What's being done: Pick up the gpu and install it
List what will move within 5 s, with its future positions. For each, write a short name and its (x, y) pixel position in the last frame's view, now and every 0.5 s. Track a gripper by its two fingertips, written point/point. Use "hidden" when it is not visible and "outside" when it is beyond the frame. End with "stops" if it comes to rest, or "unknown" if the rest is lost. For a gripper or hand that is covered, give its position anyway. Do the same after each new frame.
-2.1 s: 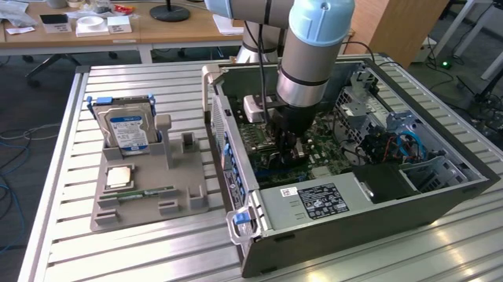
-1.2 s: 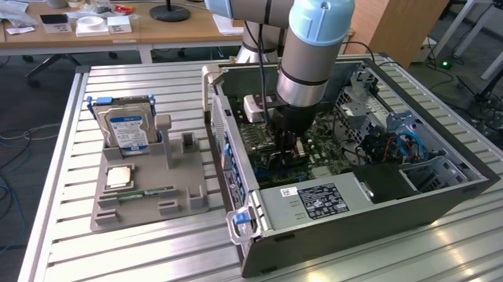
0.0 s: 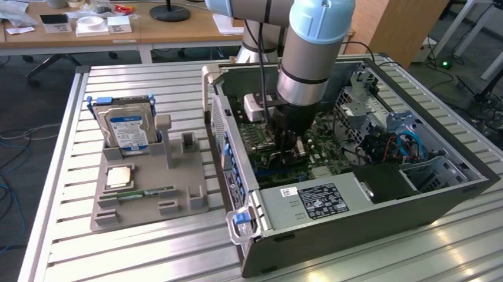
gripper: (278, 156)/(282, 167) (278, 154)/(283, 165) (279, 150)/(284, 161) (281, 146)/(286, 157) (283, 138)/(288, 149) (284, 131)/(290, 143) (286, 125)/(292, 137) (288, 117)/(294, 128) stops

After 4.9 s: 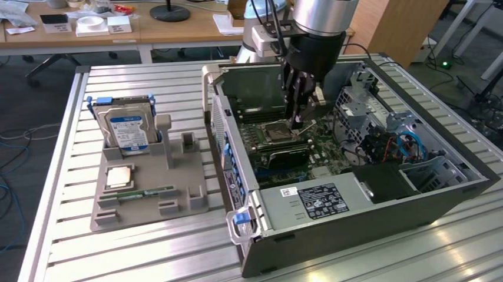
gripper: (288, 117)/(294, 128) (290, 120)/(293, 126) (291, 123)/(291, 123) (291, 123)/(291, 123) (291, 122)/(291, 123) (290, 122)/(290, 122) (289, 125)/(289, 125) (289, 125)/(289, 126) (288, 128)/(288, 129) stops

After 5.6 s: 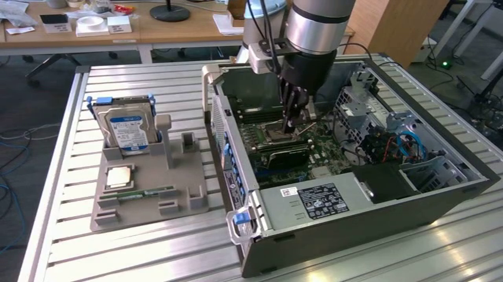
gripper: (287, 131)/(287, 132) (287, 132)/(287, 132) (287, 133)/(287, 133) (286, 133)/(287, 133) (286, 134)/(286, 134) (286, 136)/(286, 136) (285, 138)/(285, 139) stops

